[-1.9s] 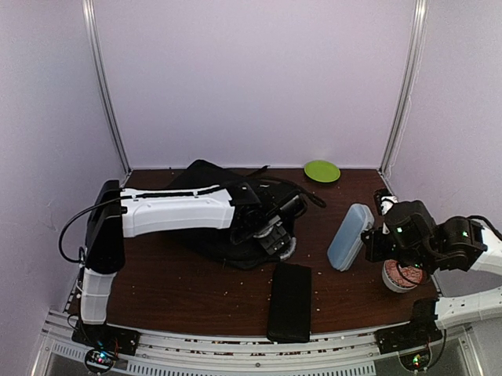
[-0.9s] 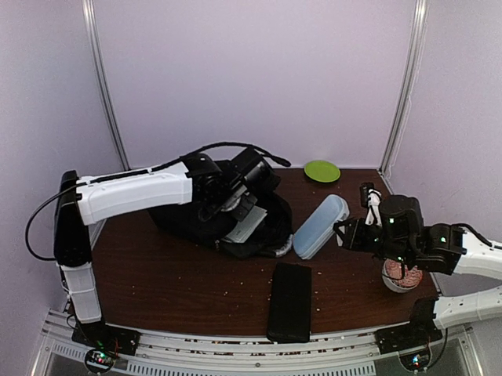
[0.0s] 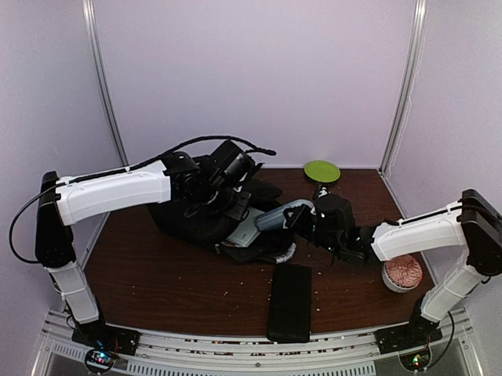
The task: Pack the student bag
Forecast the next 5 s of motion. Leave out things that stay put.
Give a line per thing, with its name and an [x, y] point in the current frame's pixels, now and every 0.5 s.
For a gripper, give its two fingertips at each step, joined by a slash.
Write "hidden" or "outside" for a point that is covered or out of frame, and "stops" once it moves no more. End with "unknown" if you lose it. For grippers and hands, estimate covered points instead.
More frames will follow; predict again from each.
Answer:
black backpack: [220, 208] [220, 208] [220, 208] [220, 208] [220, 208] [217, 209] [210, 215] [205, 218] stops
light blue pencil case: [284, 215] [279, 202] [264, 205] [256, 212] [246, 212] [237, 211] [229, 210] hidden hidden hidden hidden
left gripper: [240, 220]/[244, 218] [236, 219]/[239, 216] [234, 213]/[237, 211] [236, 212]/[239, 210] [237, 213]/[240, 210] [231, 211]/[234, 209] [212, 207]/[214, 204] [198, 213]/[199, 209] [186, 227]/[188, 223] [202, 255]/[205, 246] [238, 285]/[243, 273]
right gripper: [284, 214]/[289, 210] [272, 198]/[279, 194] [264, 202]/[269, 199] [262, 217]/[267, 213] [252, 214]/[257, 209] [249, 214]/[253, 208] [257, 217]/[261, 212] [273, 236]/[277, 230] [296, 267]/[299, 261] [302, 288]/[304, 278] [303, 290]/[306, 280]

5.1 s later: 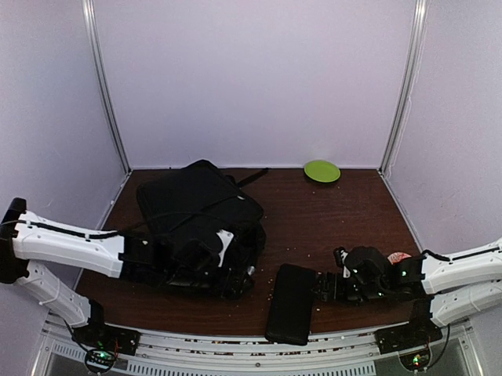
flat black zip case: [291, 304] [291, 304] [294, 305] [293, 301] [290, 297] [288, 294] [286, 291] [286, 286] [290, 269] [293, 252] [287, 256]
left gripper: [248, 293]/[254, 280] [280, 303]/[284, 290] [289, 298]/[291, 287] [290, 294]/[293, 284] [287, 289]/[290, 280] [284, 286]/[286, 277] [280, 284]/[283, 275] [278, 281]/[281, 272] [269, 267]/[271, 259] [259, 245]/[259, 243] [264, 232]/[262, 238]
right gripper: [304, 291]/[306, 280] [303, 290]/[306, 288] [304, 289]/[307, 298] [303, 288]/[306, 297] [299, 285]/[302, 294] [297, 284]/[300, 293] [296, 283]/[299, 291] [294, 276]/[298, 283] [299, 258]/[302, 264] [305, 243]/[307, 248] [301, 245]/[304, 250]

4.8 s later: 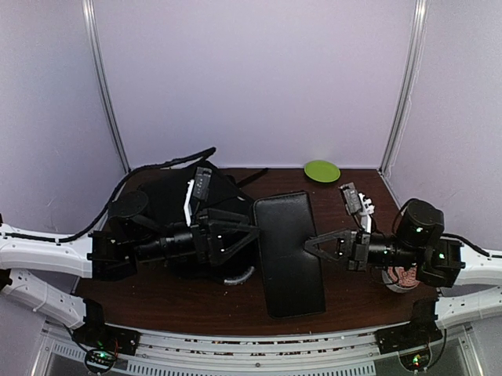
flat black zip case: [289, 255] [282, 258] [276, 247] [264, 203] [268, 193] [289, 205] [306, 229] [320, 227] [315, 229] [299, 238] [279, 249]
left gripper: [260, 230]/[259, 237] [272, 237]/[268, 241] [270, 225]/[267, 230] [247, 184]/[246, 191] [235, 172]/[233, 179] [196, 175]/[194, 184] [204, 265]/[213, 260] [219, 279]/[230, 274] [209, 260]/[215, 257] [203, 231]/[208, 229] [220, 228]/[225, 225]
right gripper: [304, 244]/[306, 249] [297, 247]/[299, 251] [305, 228]/[307, 236] [296, 241]/[300, 246] [297, 226]/[301, 231] [324, 223]/[326, 228] [331, 242]/[333, 246] [343, 240]/[345, 244] [337, 242]/[340, 246] [323, 249]/[325, 253] [304, 257]/[306, 261]

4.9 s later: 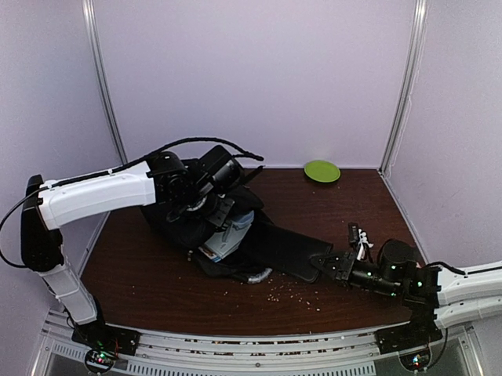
black backpack: [208, 219] [210, 219] [213, 221] [214, 222] [214, 222] [212, 222] [211, 222] [210, 223] [205, 228] [187, 239] [188, 232]
light blue pencil case: [234, 214] [238, 212] [239, 213] [240, 215] hidden [235, 215] [235, 215] [233, 216] [224, 221] [202, 229] [204, 223]
flat black zip case: [285, 251] [264, 246] [244, 249] [223, 242] [217, 241] [218, 244] [218, 245] [212, 244] [194, 243] [165, 246] [175, 247]
left gripper: [219, 229]/[224, 226] [224, 225]/[228, 223] [225, 227]/[228, 223] [227, 229]/[231, 226] [226, 230]/[229, 227] [217, 225]/[220, 222] [213, 223]/[217, 220] [211, 225]/[214, 221] [188, 222]/[191, 219] [157, 220]/[160, 217] [189, 223]/[193, 220]
right gripper: [310, 258]/[312, 262] [286, 252]/[289, 256] [261, 253]/[264, 257] [235, 246]/[237, 251] [229, 248]/[231, 252] [228, 248]/[231, 252] [231, 255]/[234, 259] [227, 255]/[231, 259] [234, 242]/[237, 246] [282, 239]/[285, 243] [294, 250]/[296, 254]

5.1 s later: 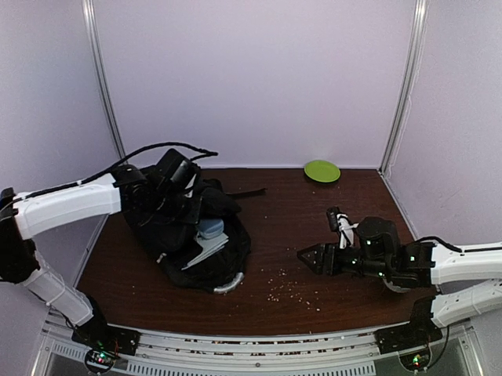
black backpack: [188, 230] [203, 218] [204, 217] [206, 217] [206, 217] [208, 218] stops
light blue pencil case: [205, 222] [226, 208] [229, 211] [231, 213] hidden hidden hidden hidden hidden hidden hidden
left gripper: [195, 224]/[199, 221] [221, 209]/[224, 204] [197, 221]/[198, 211] [184, 227]/[184, 216] [187, 224]/[187, 215] [184, 220]/[184, 212] [179, 217]/[178, 207] [166, 219]/[164, 210] [162, 225]/[159, 217] [164, 231]/[162, 222] [165, 236]/[163, 228]
right gripper: [296, 252]/[299, 256] [297, 237]/[299, 242] [273, 216]/[276, 222] [256, 196]/[259, 204] [259, 193]/[261, 199] [271, 206]/[273, 210] [275, 223]/[278, 227] [272, 229]/[275, 234] [270, 225]/[272, 230] [269, 223]/[271, 227] [272, 215]/[274, 219]

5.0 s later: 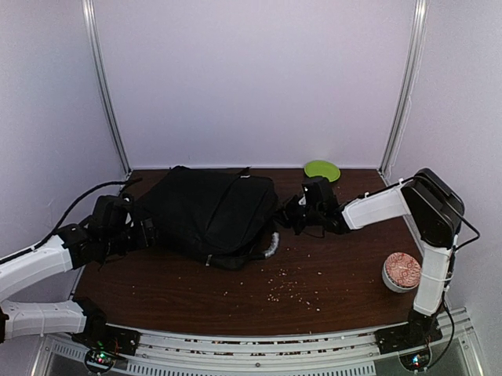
black backpack: [209, 215] [214, 212] [214, 212] [214, 212] [214, 212] [216, 212] [225, 209] stops
left gripper: [165, 237]/[163, 228] [166, 237]/[165, 229] [171, 236]/[170, 228] [168, 239]/[167, 231] [165, 242]/[164, 233] [173, 245]/[172, 237] [197, 247]/[199, 239] [219, 251]/[221, 245] [220, 252]/[223, 246] [219, 252]/[224, 247] [213, 249]/[219, 246]
right gripper: [272, 215]/[275, 219] [286, 194]/[294, 208] [288, 226]/[292, 232] [271, 229]/[275, 238] [253, 231]/[259, 243] [263, 234]/[265, 240] [280, 219]/[282, 224] [284, 219]/[287, 224] [285, 216]/[289, 224] [285, 217]/[291, 227] [279, 244]/[284, 254]

